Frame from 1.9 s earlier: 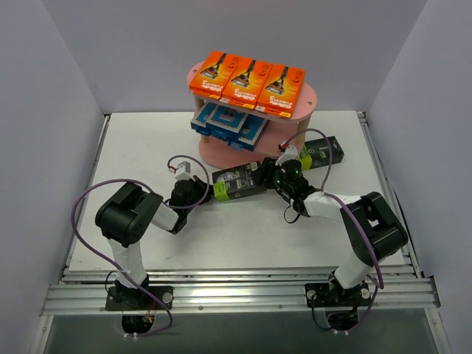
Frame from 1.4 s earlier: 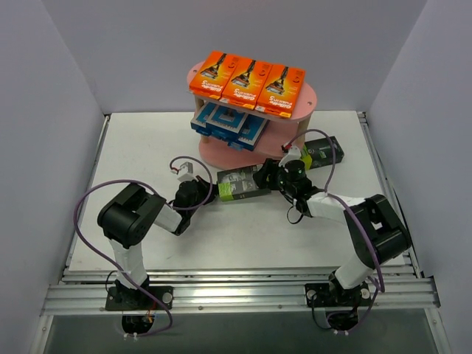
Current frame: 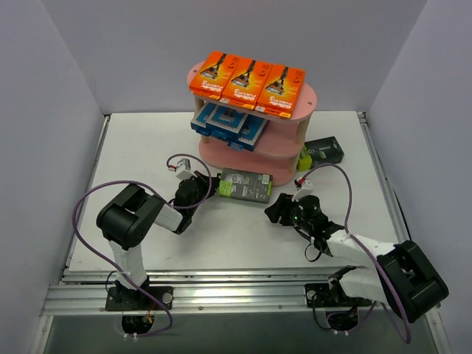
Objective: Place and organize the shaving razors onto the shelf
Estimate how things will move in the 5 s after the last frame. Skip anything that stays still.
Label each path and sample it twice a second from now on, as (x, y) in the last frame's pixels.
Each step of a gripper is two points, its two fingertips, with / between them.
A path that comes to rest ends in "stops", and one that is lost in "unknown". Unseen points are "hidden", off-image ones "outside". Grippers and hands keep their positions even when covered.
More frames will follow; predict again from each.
black and green razor box: (246, 185) (245, 183) (241, 179) (239, 175) (233, 173) (231, 172) (229, 169) (224, 165) (219, 161) (217, 159) (217, 157)
robot's left gripper: (218, 178)/(218, 178) (219, 176)/(219, 176) (214, 177)/(214, 177) (211, 173)/(211, 173) (205, 170)/(205, 170) (202, 168)/(202, 168) (201, 163)/(201, 163) (194, 158)/(194, 158) (189, 159)/(189, 159) (187, 160)/(187, 160) (192, 169)/(193, 165)
robot's right gripper: (266, 210)/(275, 210) (262, 204)/(269, 205) (262, 190)/(269, 192) (257, 173)/(266, 176) (263, 175)/(273, 178) (270, 189)/(280, 190) (270, 199)/(280, 199) (270, 200)/(280, 201) (270, 202)/(280, 202) stops

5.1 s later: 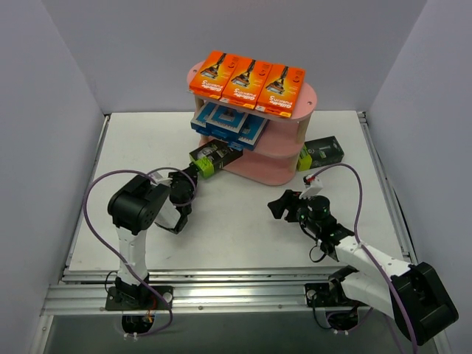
black and green razor box: (217, 157) (220, 155) (222, 154) (221, 147) (216, 147) (216, 147) (217, 146) stops
robot's left gripper: (193, 169)/(194, 165) (201, 166)/(201, 166) (202, 165)/(202, 165) (200, 154)/(200, 154) (197, 157)/(197, 157) (200, 161)/(200, 161) (203, 159)/(203, 159) (205, 158)/(205, 158) (205, 159)/(206, 157) (205, 163)/(206, 159) (203, 168)/(206, 161)

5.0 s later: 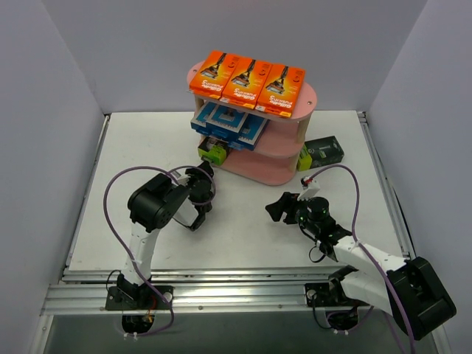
black and green razor box: (320, 153) (320, 153) (320, 153) (320, 153) (320, 153) (320, 153) (321, 158) (318, 183) (296, 205) (271, 222) (265, 224)
robot's left gripper: (203, 168)/(206, 161) (198, 172)/(200, 166) (214, 175)/(217, 170) (216, 171)/(226, 167) (196, 169)/(213, 168) (179, 172)/(200, 172) (175, 171)/(197, 172) (167, 168)/(189, 169) (163, 168)/(186, 168) (162, 168)/(185, 168) (167, 171)/(189, 170)
robot's right gripper: (267, 206)/(279, 206) (269, 206)/(281, 206) (293, 196)/(306, 203) (324, 169)/(338, 183) (331, 137)/(347, 150) (330, 123)/(346, 132) (330, 142)/(346, 150) (332, 175)/(344, 184) (307, 191)/(319, 199) (276, 206)/(289, 210) (267, 194)/(282, 197)

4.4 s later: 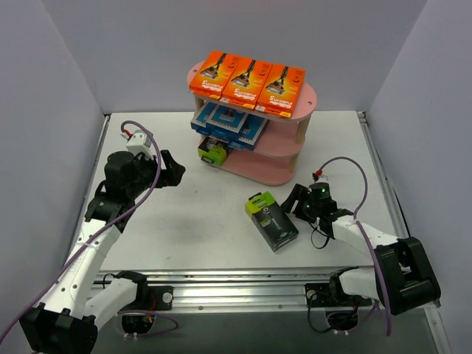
black and green razor box: (271, 221) (266, 223) (260, 226) (258, 226) (258, 226) (258, 226) (258, 225) (258, 224) (263, 223) (268, 222) (270, 224)
robot's left gripper: (162, 168)/(185, 168) (165, 170)/(187, 169) (168, 175)/(188, 172) (168, 176)/(187, 172) (178, 174)/(196, 172) (209, 191)/(229, 192) (224, 193)/(242, 196) (237, 201)/(252, 206) (236, 216)/(251, 221) (248, 230)/(261, 237) (232, 241)/(247, 243)
robot's right gripper: (281, 206)/(294, 211) (265, 196)/(279, 198) (273, 205)/(286, 210) (266, 228)/(280, 231) (268, 238)/(281, 242) (262, 240)/(275, 244) (260, 241)/(273, 246) (265, 234)/(278, 240) (269, 219)/(283, 225) (274, 199)/(288, 204) (278, 196)/(292, 201)

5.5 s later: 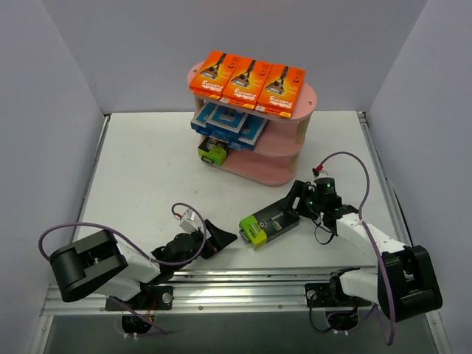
robot's left gripper: (224, 244)/(236, 236) (241, 241)/(246, 233) (244, 238)/(248, 232) (247, 234)/(249, 231) (248, 232)/(249, 231) (247, 233)/(249, 230) (246, 229)/(251, 224) (246, 228)/(255, 223) (238, 233)/(252, 226) (240, 233)/(255, 226) (248, 233)/(257, 227)

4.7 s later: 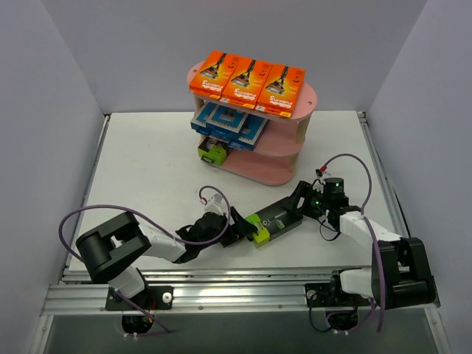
black and green razor box: (273, 222) (275, 221) (276, 221) (276, 223) (268, 220) (259, 218) (255, 217) (253, 216) (250, 210) stops
robot's left gripper: (243, 235)/(257, 228) (251, 232)/(257, 229) (254, 231)/(258, 228) (252, 232)/(256, 229) (244, 225)/(248, 223) (233, 218)/(236, 216) (228, 211)/(230, 210) (227, 209)/(229, 209) (227, 201)/(228, 201) (229, 187)/(231, 187) (230, 181)/(231, 181)
robot's right gripper: (282, 204)/(294, 209) (282, 204)/(294, 209) (283, 203)/(295, 208) (283, 202)/(296, 207) (287, 196)/(300, 200) (288, 200)/(301, 204) (288, 201)/(301, 205) (288, 202)/(301, 206) (288, 203)/(300, 207) stops

